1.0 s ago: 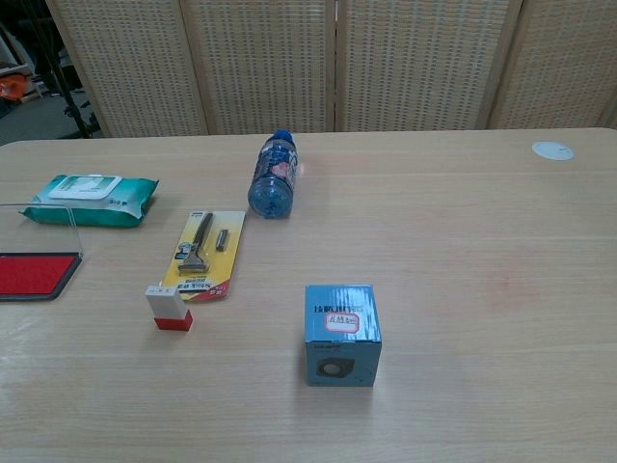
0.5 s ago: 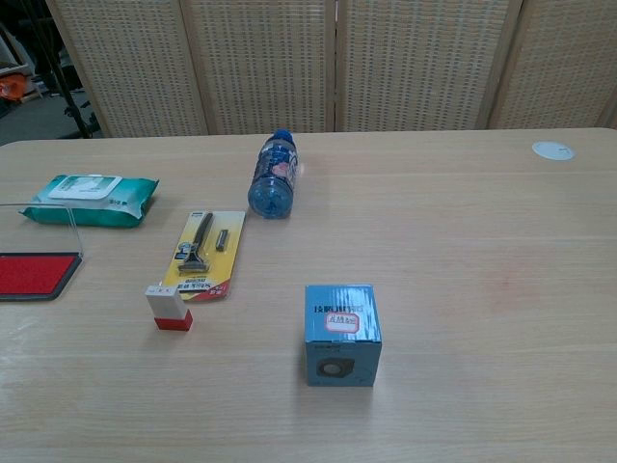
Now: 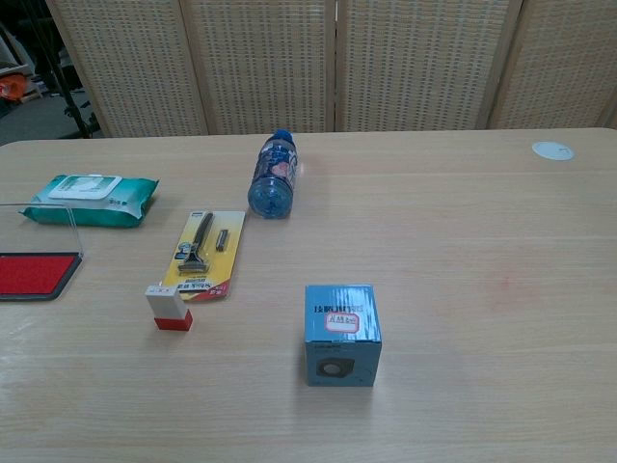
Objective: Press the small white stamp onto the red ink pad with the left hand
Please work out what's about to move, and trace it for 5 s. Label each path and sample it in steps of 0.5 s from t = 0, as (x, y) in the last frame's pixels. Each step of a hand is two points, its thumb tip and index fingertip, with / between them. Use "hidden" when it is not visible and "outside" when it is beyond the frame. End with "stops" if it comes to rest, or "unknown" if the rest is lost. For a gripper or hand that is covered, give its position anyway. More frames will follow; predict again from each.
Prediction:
small white stamp with red base: (169, 308) (169, 308) (169, 308) (169, 308) (169, 308) (169, 308) (144, 291) (81, 249) (16, 241) (1, 254) (2, 257)
left robot hand: outside (1, 264)/(36, 213) (119, 277)/(134, 249) (147, 291)/(160, 267) (155, 301)/(166, 280) (158, 303)/(165, 286) (133, 286)/(140, 271) (69, 242)/(77, 228) outside outside outside

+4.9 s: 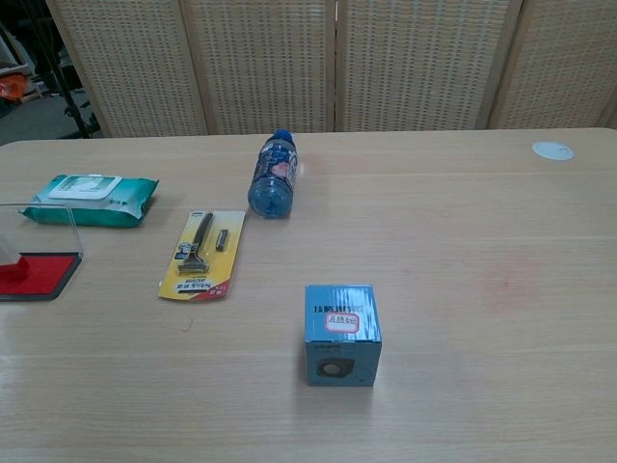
small white stamp with red base: (2, 257) (5, 260) (5, 260) (5, 260) (7, 234) (71, 244) (87, 257) (98, 263) stops
left robot hand: outside (0, 256)/(0, 240) (0, 256)/(1, 240) (0, 256)/(1, 240) (0, 227)/(1, 209) (59, 238)/(67, 224) (76, 252)/(82, 237) (87, 259)/(91, 245) (89, 261)/(97, 244) (50, 234)/(76, 172) (21, 214)/(60, 119)

